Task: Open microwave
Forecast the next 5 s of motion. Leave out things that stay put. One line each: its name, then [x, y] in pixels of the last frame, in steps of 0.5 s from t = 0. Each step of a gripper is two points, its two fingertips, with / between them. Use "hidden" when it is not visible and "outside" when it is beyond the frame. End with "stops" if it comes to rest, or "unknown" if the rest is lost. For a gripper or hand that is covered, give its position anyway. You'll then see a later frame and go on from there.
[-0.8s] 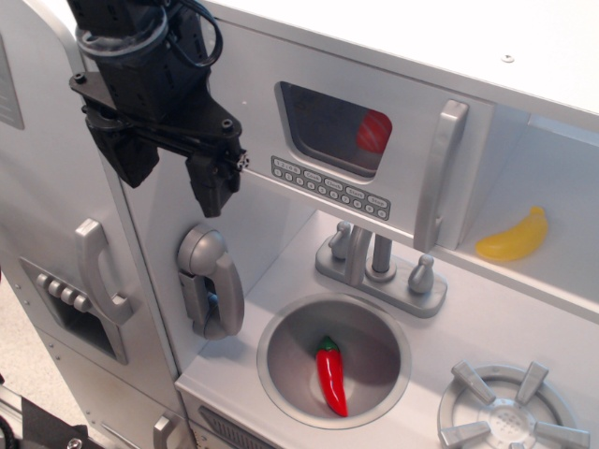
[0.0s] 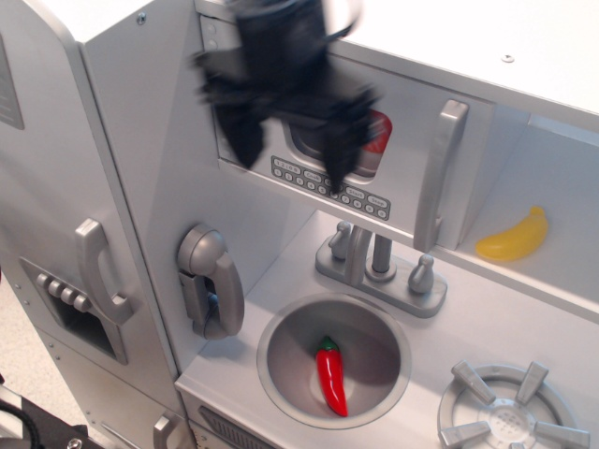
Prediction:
white microwave door: [342, 133] [342, 133] [342, 133] [342, 133] [337, 139] [331, 148] [329, 151] [329, 151] [329, 151] [325, 154] [271, 176]
black robot gripper: [248, 168]/[335, 193] [325, 167]/[414, 185] [397, 170]/[489, 186] [417, 169]/[473, 180] [409, 180]/[450, 189] [370, 206]/[417, 218] [314, 238]/[414, 274] [480, 237]/[568, 268] [504, 203]/[595, 234] [459, 163]/[545, 197] [342, 198]/[417, 243]

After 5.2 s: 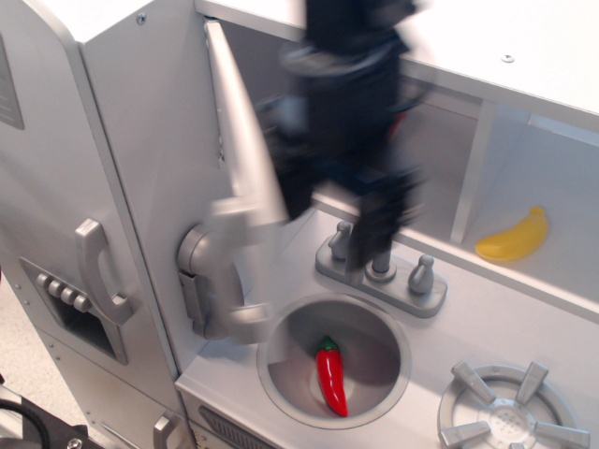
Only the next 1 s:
white microwave door: [245, 187] [141, 203] [117, 205]
black robot gripper: [290, 220]/[360, 269] [178, 203]/[241, 245] [140, 139]/[212, 171]

